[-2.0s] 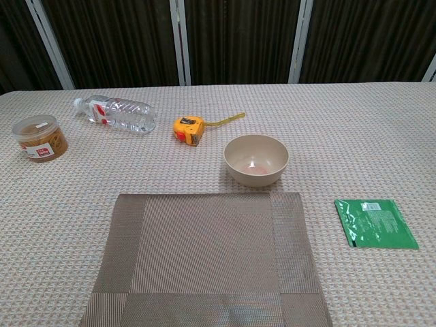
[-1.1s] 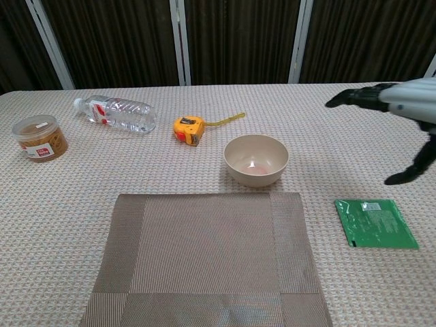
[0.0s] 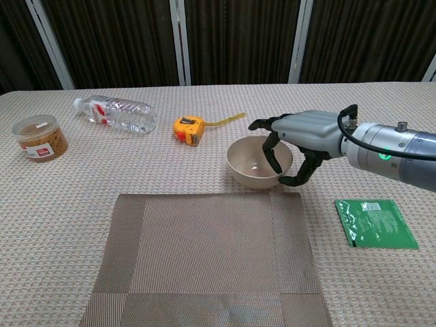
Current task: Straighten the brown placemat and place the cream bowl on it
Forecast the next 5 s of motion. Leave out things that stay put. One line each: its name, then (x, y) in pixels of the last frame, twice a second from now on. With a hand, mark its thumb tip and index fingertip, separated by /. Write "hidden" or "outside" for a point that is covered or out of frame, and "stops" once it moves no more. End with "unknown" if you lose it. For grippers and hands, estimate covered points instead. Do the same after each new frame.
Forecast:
cream bowl: (260, 162) (309, 122) (387, 138) (412, 152) stops
left robot hand: outside outside outside outside outside (16, 287)/(57, 245) (48, 307)/(86, 272) (66, 326)/(101, 300) (77, 325)/(99, 310) (82, 321)/(94, 316) (95, 299)/(101, 299)
right robot hand: (281, 180)/(279, 171) (324, 145)/(324, 136) (404, 161)/(404, 150) (435, 177)/(410, 129) outside outside outside outside outside outside outside

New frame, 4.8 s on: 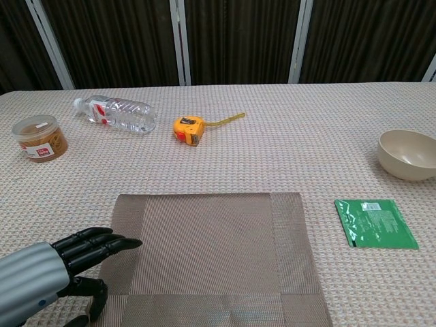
brown placemat: (208, 264) (208, 263) (206, 257) (198, 226) (198, 219) stops
left robot hand: (87, 319)/(93, 319) (108, 270)/(115, 269) (130, 198)/(136, 195) (111, 109)/(115, 102) (51, 84)/(52, 52) outside outside outside outside outside outside
right robot hand: outside outside outside outside outside outside (399, 260)/(318, 188) (355, 300)/(274, 231) (328, 311)/(252, 249) (316, 309)/(243, 250) (314, 304)/(245, 248)

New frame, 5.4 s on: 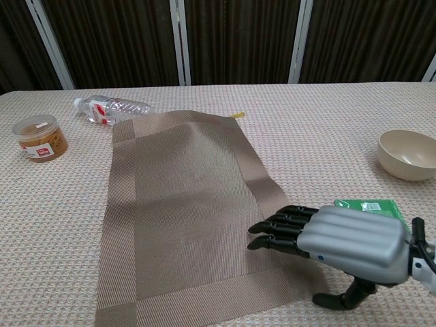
brown placemat: (198, 219) (197, 218) (197, 216) (196, 216) (196, 215) (196, 214) (203, 219) (243, 221) (290, 206) (293, 190) (289, 189)
right robot hand: (315, 299)/(249, 247) (313, 292)/(251, 241) (314, 285)/(257, 241) (316, 279)/(267, 245) (312, 273)/(280, 251) (308, 267)/(293, 258) (317, 266)/(311, 261) (367, 232)/(358, 229) (409, 158)/(400, 158) (404, 107)/(370, 99) (410, 87)/(339, 66)

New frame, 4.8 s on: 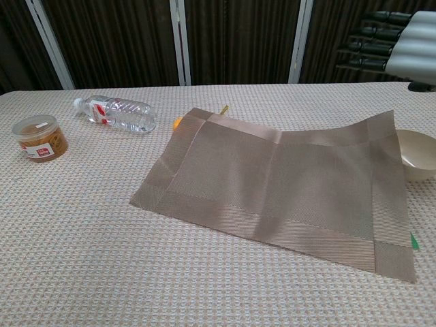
brown placemat: (289, 189) (289, 189) (289, 189) (289, 189) (289, 189) (289, 189) (288, 190) (283, 192) (278, 193) (259, 201) (230, 215)
left robot hand: outside outside (68, 164)/(105, 125) (113, 185)/(142, 156) (120, 206)/(149, 172) (130, 206)/(158, 174) (134, 205)/(157, 181) (137, 201)/(150, 194) (139, 199)/(144, 198) (118, 214)/(124, 212) (83, 243)/(90, 241)

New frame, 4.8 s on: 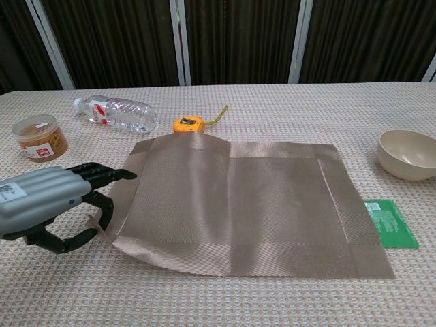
cream bowl: (410, 155) (410, 155) (410, 155) (410, 155) (410, 155) (410, 155) (410, 155) (408, 147) (374, 125) (291, 129) (231, 167)
brown placemat: (238, 210) (218, 222) (203, 229) (196, 232) stops
left robot hand: (95, 232)/(102, 230) (66, 259)/(73, 257) (45, 273)/(59, 270) (16, 247)/(56, 209) outside outside outside outside outside outside outside
right robot hand: outside outside outside outside outside (435, 187)/(416, 123) (431, 189)/(414, 150) (419, 177)/(416, 159) (383, 153)/(387, 141) (310, 156)/(310, 143) (257, 191)/(254, 179)

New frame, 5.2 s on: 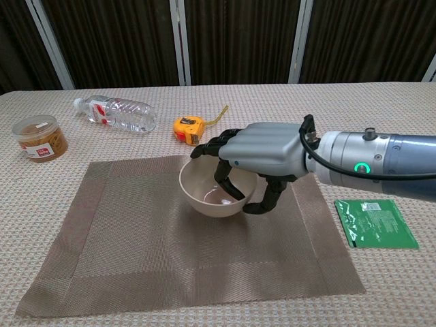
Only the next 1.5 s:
cream bowl: (218, 185) (211, 195) stops
right robot hand: (245, 208)/(242, 198) (250, 215)/(194, 163) (356, 154)/(302, 73) outside

